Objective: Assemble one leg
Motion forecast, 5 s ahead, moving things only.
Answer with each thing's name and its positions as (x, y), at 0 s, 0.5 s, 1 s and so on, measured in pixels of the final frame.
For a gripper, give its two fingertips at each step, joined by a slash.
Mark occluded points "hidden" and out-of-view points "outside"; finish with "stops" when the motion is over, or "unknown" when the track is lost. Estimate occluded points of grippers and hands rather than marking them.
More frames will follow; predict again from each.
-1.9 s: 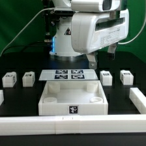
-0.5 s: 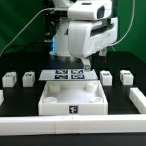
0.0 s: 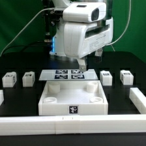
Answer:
white square tabletop: (73, 97) (73, 97) (73, 97) (73, 97) (73, 97) (73, 97) (73, 97) (74, 97) (78, 99) (97, 103) (103, 104)
gripper: (85, 70)/(96, 63) (83, 73)/(87, 66) (77, 76)/(78, 68) (72, 79)/(70, 71) (67, 87)/(65, 78) (67, 91)/(66, 81) (67, 87)/(67, 83) (67, 86)/(67, 85) (70, 87)/(70, 87) (87, 92)/(87, 91) (94, 92)/(94, 91)

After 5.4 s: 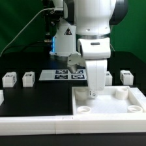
gripper: (93, 95)/(92, 90) (94, 94)/(92, 85) (93, 77)/(95, 70) (91, 79)/(96, 72) (89, 78)/(107, 73) (105, 76)/(126, 73) (122, 76)/(142, 73) (118, 75)/(139, 72) (117, 75)/(137, 73) (119, 78)/(138, 76) (121, 79)/(140, 78)

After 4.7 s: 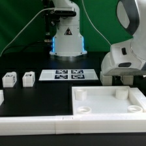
white table leg with tags: (127, 78) (127, 78) (127, 78) (126, 78) (126, 76) (124, 66) (122, 56) (124, 58) (124, 56) (125, 56) (128, 59)
gripper: (120, 79)/(140, 78) (120, 79)/(138, 78) (118, 79)/(137, 79) (116, 79)/(134, 78) (121, 79)/(129, 79) (121, 71)/(130, 71) (117, 57)/(126, 57) (120, 59)/(129, 59) (117, 55)/(127, 54) (118, 53)/(129, 51) (119, 57)/(129, 55)

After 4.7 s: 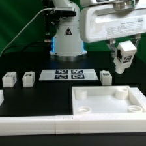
white table leg with tags: (125, 57) (129, 60) (134, 64) (135, 68) (134, 72) (133, 77) (133, 81) (134, 85) (136, 87) (135, 87) (137, 90)
gripper: (119, 57)/(129, 54) (119, 57)/(129, 55) (126, 61)/(138, 58) (129, 69)/(142, 66) (127, 71)/(139, 69) (127, 75)/(139, 73) (125, 78)/(138, 76) (125, 81)/(138, 80) (130, 82)/(142, 81) (129, 83)/(141, 82) (131, 86)/(142, 85)

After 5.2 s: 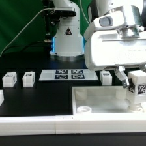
white table leg with tags: (137, 91) (137, 95) stops
gripper: (131, 87)/(143, 86) (130, 91)/(142, 89) (131, 91)/(143, 90) (124, 91)/outside (123, 84)/outside (123, 82)/outside (127, 84)/outside (126, 88)/outside (126, 89)/outside (132, 87)/(144, 83) (131, 86)/(144, 84)

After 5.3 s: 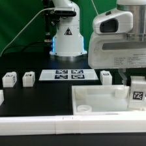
gripper: (130, 85)/(145, 85) (131, 84)/(145, 87) (138, 82)/(145, 88) (137, 80)/outside (129, 80)/outside (123, 84)/outside (122, 88)/outside (129, 86)/(143, 84) (129, 86)/(144, 85) (132, 84)/(145, 87) (136, 82)/(145, 88)

